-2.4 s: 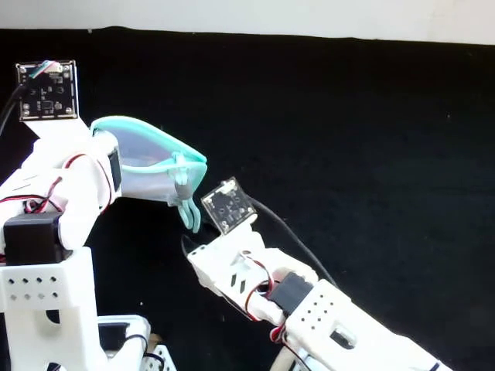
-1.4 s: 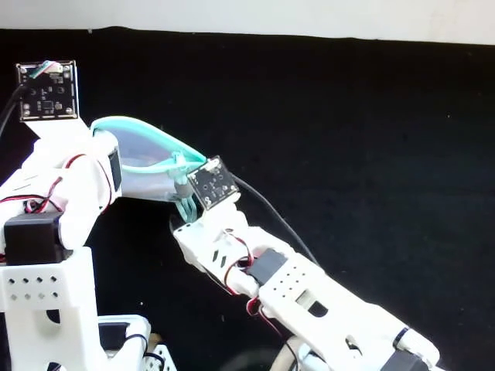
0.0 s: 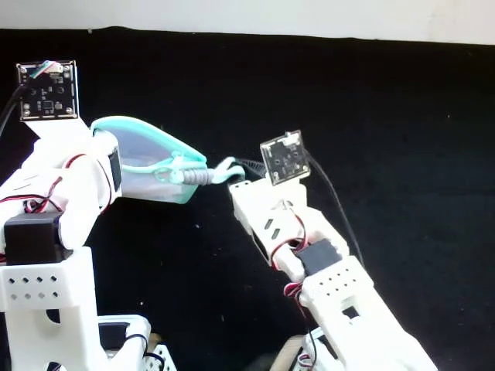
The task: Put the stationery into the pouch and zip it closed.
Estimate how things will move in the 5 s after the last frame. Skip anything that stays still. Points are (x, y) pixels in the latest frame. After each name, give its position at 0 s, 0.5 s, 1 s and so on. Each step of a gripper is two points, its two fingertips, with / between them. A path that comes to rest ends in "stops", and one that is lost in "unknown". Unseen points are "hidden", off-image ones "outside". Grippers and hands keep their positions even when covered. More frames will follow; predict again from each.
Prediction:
clear zip pouch with mint trim: (148, 163) (148, 163) (150, 162) (156, 158) (167, 151) (157, 216) (159, 200) (159, 196) (167, 193) (181, 179) (187, 163)
left gripper: (90, 133)/(97, 133) (90, 133)/(97, 133) (91, 131)/(100, 131) (99, 120)/(115, 121) (108, 100)/(137, 105) (66, 80)/(107, 73) (70, 87)/(109, 83) (81, 142)/(114, 140) (102, 189)/(131, 187) (148, 205)/(173, 210) (163, 213)/(185, 220)
right gripper: (227, 166)/(234, 160) (231, 124)/(238, 117) (235, 95)/(243, 88) (242, 118)/(250, 112) (247, 131)/(254, 126) (244, 104)/(252, 97) (240, 78)/(248, 72) (233, 61)/(241, 55) (218, 41)/(227, 35) (211, 20)/(220, 14) (191, 0)/(200, 0)

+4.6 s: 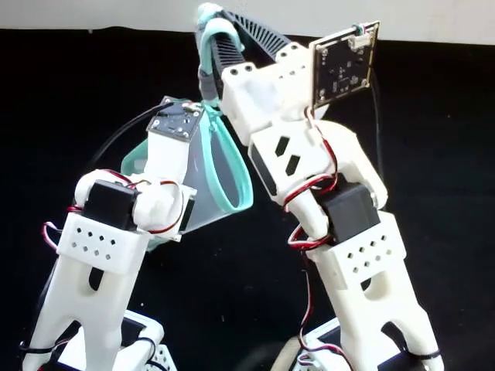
clear zip pouch with mint trim: (184, 175) (190, 163) (180, 167) (158, 172) (151, 169) (148, 169) (143, 170) stops
left gripper: (159, 207)/(183, 214) (163, 215)/(185, 221) (174, 215)/(191, 221) (192, 210)/(204, 217) (189, 208)/(203, 215) (148, 191)/(172, 201) (63, 176)/(92, 179) (29, 152)/(79, 146) (17, 128)/(65, 121) outside (46, 107)/(84, 107)
right gripper: (210, 16)/(220, 10) (186, 0)/(196, 0) (161, 0)/(170, 0) (132, 0)/(142, 0) (132, 15)/(142, 8) (135, 19)/(143, 12) (129, 44)/(138, 37) (131, 65)/(140, 58) (135, 73)/(143, 66) (136, 75)/(145, 68) (138, 78)/(147, 72)

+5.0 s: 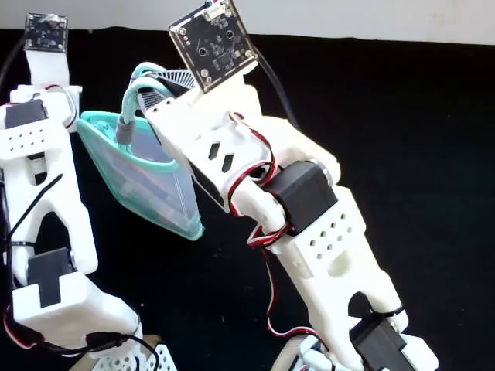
clear zip pouch with mint trim: (142, 170) (150, 177) (175, 203) (196, 214) (199, 186) (202, 190) (202, 192) (194, 191) (186, 190) (179, 188) (175, 184)
left gripper: (46, 107)/(84, 107) (73, 134)/(105, 130) (99, 156)/(122, 156) (122, 175)/(137, 180) (126, 185)/(141, 191) (125, 199)/(140, 206) (114, 205)/(131, 211) (89, 180)/(111, 184) (64, 156)/(91, 156) (49, 141)/(79, 139) outside
right gripper: (138, 78)/(147, 72) (155, 65)/(164, 59) (155, 46)/(164, 39) (154, 23)/(163, 17) (149, 0)/(158, 0) (149, 0)/(158, 0) (151, 6)/(160, 5) (154, 21)/(164, 18) (158, 36)/(167, 31) (164, 50)/(174, 44) (174, 61)/(183, 55)

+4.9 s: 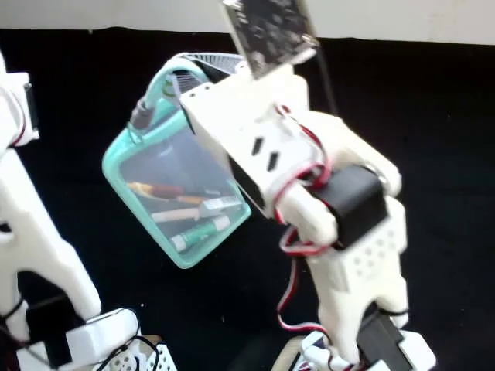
clear zip pouch with mint trim: (175, 184) (178, 184) (182, 182) (185, 179) (199, 176) (203, 177) (207, 173) (206, 177) (206, 180) stops
left gripper: outside (35, 143)/(82, 145) (90, 154)/(127, 175) (127, 150)/(149, 179) (132, 151)/(151, 173) (160, 158)/(173, 174) (184, 164)/(190, 169) (182, 169)/(187, 174) (182, 176)/(188, 182) (182, 176)/(187, 181) (178, 172)/(183, 178)
right gripper: (172, 60)/(182, 54) (180, 63)/(189, 56) (200, 61)/(209, 55) (209, 71)/(218, 66) (265, 73)/(275, 67) (265, 73)/(275, 66) (265, 73)/(275, 66) (284, 73)/(295, 68) (324, 58)/(335, 54) (383, 52)/(394, 49) (430, 70)/(440, 68)

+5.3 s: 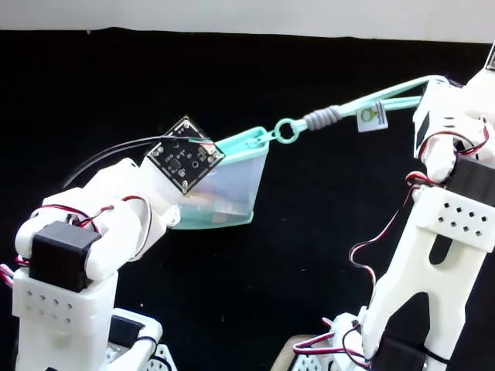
clear zip pouch with mint trim: (213, 181) (209, 174) (206, 166) (184, 177) (163, 189) (154, 193) stops
left gripper: (182, 173)/(187, 179) (173, 158)/(179, 163) (164, 143)/(170, 148) (158, 136)/(177, 141) (152, 129)/(184, 133) (123, 116)/(144, 119) (42, 174)/(54, 174) (0, 269)/(12, 267) (54, 238)/(63, 237) (106, 206)/(114, 207) (125, 228)/(132, 230)
right gripper: (438, 81)/(447, 80) (368, 122)/(386, 119) (298, 163)/(326, 158) (302, 162)/(332, 156) (307, 161)/(338, 154) (315, 162)/(336, 157) (348, 191)/(363, 189) (373, 214)/(387, 213) (362, 205)/(374, 204) (342, 215)/(351, 215) (329, 233)/(338, 233)

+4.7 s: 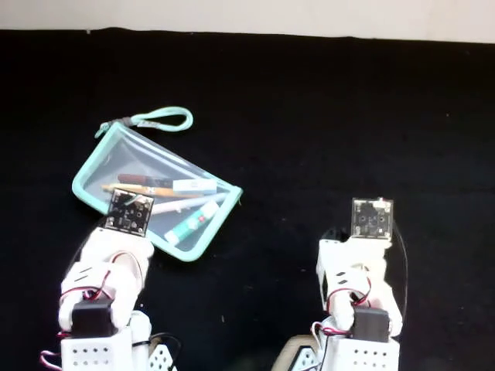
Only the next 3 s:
left gripper: (117, 214)/(125, 216) (128, 234)/(135, 235) (129, 239)/(136, 240) (130, 245)/(137, 246) stops
right gripper: (334, 228)/(343, 228) (329, 240)/(337, 240) (331, 262)/(339, 262) stops

